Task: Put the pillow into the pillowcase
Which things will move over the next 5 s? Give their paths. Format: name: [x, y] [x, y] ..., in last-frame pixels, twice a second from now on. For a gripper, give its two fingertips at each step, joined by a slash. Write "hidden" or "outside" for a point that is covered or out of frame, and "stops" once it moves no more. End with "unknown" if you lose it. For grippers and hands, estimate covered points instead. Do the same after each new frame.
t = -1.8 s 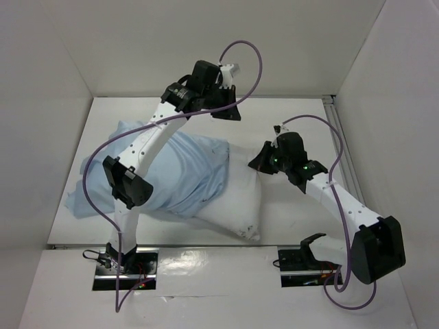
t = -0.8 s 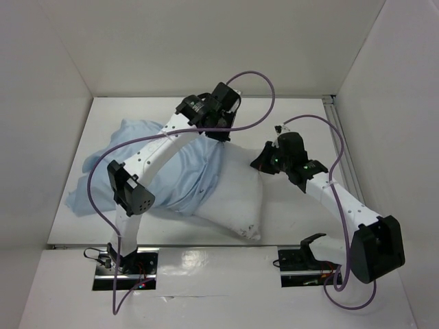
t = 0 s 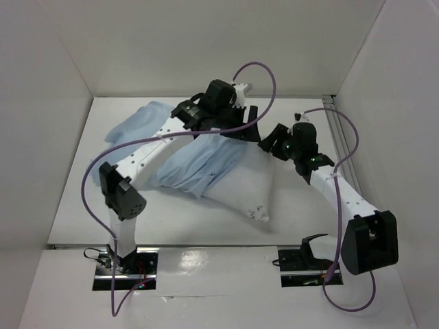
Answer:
white pillow: [208, 163] [207, 158] [207, 158] [207, 158] [200, 152] [204, 177] [208, 183] [223, 168] [237, 150] [217, 155] [206, 158]
light blue pillowcase: [166, 151] [166, 147] [166, 147] [166, 147] [167, 148] [167, 196] [186, 206] [188, 180] [211, 134] [179, 152] [163, 163]
robot's left gripper: [243, 136]/[260, 140] [193, 186]/[209, 190] [188, 190]/[206, 191] [197, 189]/[197, 189] [205, 184]/[205, 184] [229, 160]/[229, 160] [244, 159]/[244, 159] [243, 130]/[243, 130] [232, 139]/[232, 139] [221, 160]/[227, 162] [229, 179]/[229, 179]
robot's right gripper: [259, 142]/[270, 148] [273, 143]/[292, 152] [266, 177]/[283, 184] [261, 183]/[277, 189] [245, 184]/[245, 184] [253, 136]/[253, 136] [250, 138]/[250, 138] [279, 143]/[279, 143] [260, 167]/[260, 167] [263, 163]/[263, 163] [263, 164]/[263, 164]

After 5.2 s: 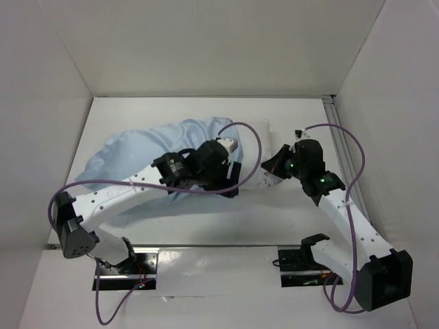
white pillow: [206, 158] [206, 158] [206, 158] [206, 158] [207, 164] [208, 176] [214, 178] [212, 168] [200, 155] [200, 155] [199, 148]
light blue pillowcase: [162, 162] [161, 159] [161, 159] [161, 159] [167, 171] [173, 188] [180, 177] [179, 151] [168, 134] [168, 134] [171, 131]
robot's left gripper: [219, 186]/[238, 192] [209, 202]/[229, 203] [209, 197]/[224, 196] [218, 192]/[218, 192] [242, 181]/[242, 181] [261, 159]/[261, 159] [251, 140]/[251, 140] [246, 127]/[246, 127] [217, 108]/[235, 110] [183, 155]/[204, 160] [191, 157]/[191, 157]
robot's right gripper: [263, 165]/[263, 165] [262, 163]/[262, 163] [262, 164]/[262, 164] [262, 163]/[262, 163] [256, 158]/[256, 158] [255, 145]/[255, 145] [276, 159]/[276, 159] [270, 168]/[270, 168] [290, 130]/[307, 141] [258, 167]/[274, 174] [238, 174]/[252, 180]

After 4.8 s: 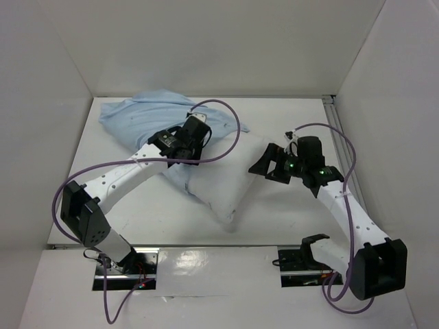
white pillow: [200, 155] [198, 139] [199, 144] [203, 152] [204, 153] [204, 150] [204, 149] [202, 147] hidden hidden hidden
light blue pillowcase: [168, 134] [175, 126] [177, 136] [182, 147] [182, 147] [182, 145] [182, 145] [182, 143] [176, 143] [168, 143] [159, 143]
robot's left gripper: [184, 156]/[194, 158] [227, 142]/[227, 142] [262, 138]/[262, 138] [257, 161]/[271, 164] [234, 160]/[234, 160] [208, 213]/[226, 222] [217, 205]/[234, 212] [222, 198]/[223, 199] [225, 197]/[225, 197] [239, 189]/[239, 189] [252, 179]/[252, 179]
robot's right gripper: [249, 170]/[265, 176] [240, 153]/[240, 153] [245, 157]/[245, 157] [248, 165]/[257, 168] [271, 162]/[276, 163] [262, 170]/[279, 176] [255, 189]/[268, 194] [242, 195]/[253, 198] [246, 186]/[246, 186] [229, 166]/[229, 166] [219, 157]/[219, 157]

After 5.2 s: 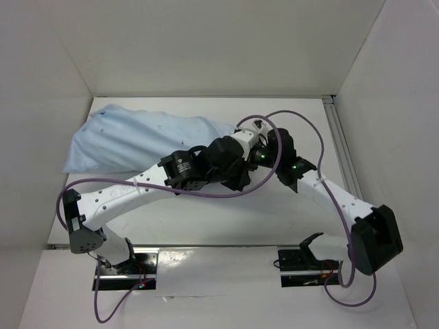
light blue pillowcase: [156, 143] [162, 162] [167, 175] [166, 175] [167, 176] [168, 176] [166, 171] [167, 166] [167, 165] stops
robot's left gripper: [250, 182]/[250, 182] [228, 184]/[250, 195] [237, 128]/[255, 132] [243, 140]/[247, 141] [249, 134]/[249, 134] [263, 138]/[263, 138] [266, 138]/[266, 138] [252, 113]/[252, 113] [253, 111]/[253, 111] [253, 111]/[253, 111] [249, 106]/[249, 106]
robot's right gripper: [220, 160]/[229, 162] [263, 168]/[279, 173] [267, 153]/[274, 158] [247, 153]/[254, 161] [244, 158]/[244, 158] [239, 165]/[239, 165] [229, 163]/[236, 166] [252, 173]/[264, 179] [248, 200]/[252, 213] [238, 209]/[242, 217] [238, 198]/[238, 198]

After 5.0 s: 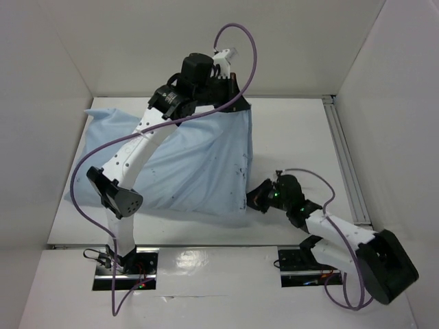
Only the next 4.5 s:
white pillow: hidden [194, 119] [211, 100] [219, 86] hidden hidden hidden hidden hidden hidden
light blue pillowcase: [167, 162] [192, 122] [209, 94] [216, 83] [207, 92] [198, 101] [200, 112] [217, 134] [244, 158] [226, 157]
robot's left gripper: [248, 106]/[248, 106] [162, 32]/[162, 32] [115, 3]/[115, 3] outside [129, 14]/[129, 14] [74, 6]/[74, 6] [74, 5]/[74, 5] [145, 34]/[147, 26] [175, 111]/[181, 106] [177, 139]/[187, 135]
robot's right gripper: [238, 198]/[238, 198] [270, 68]/[270, 68] [296, 13]/[296, 13] outside [288, 0]/[288, 0] outside [267, 16]/[267, 16] [312, 106]/[312, 106] [296, 136]/[318, 144] [253, 149]/[273, 152]

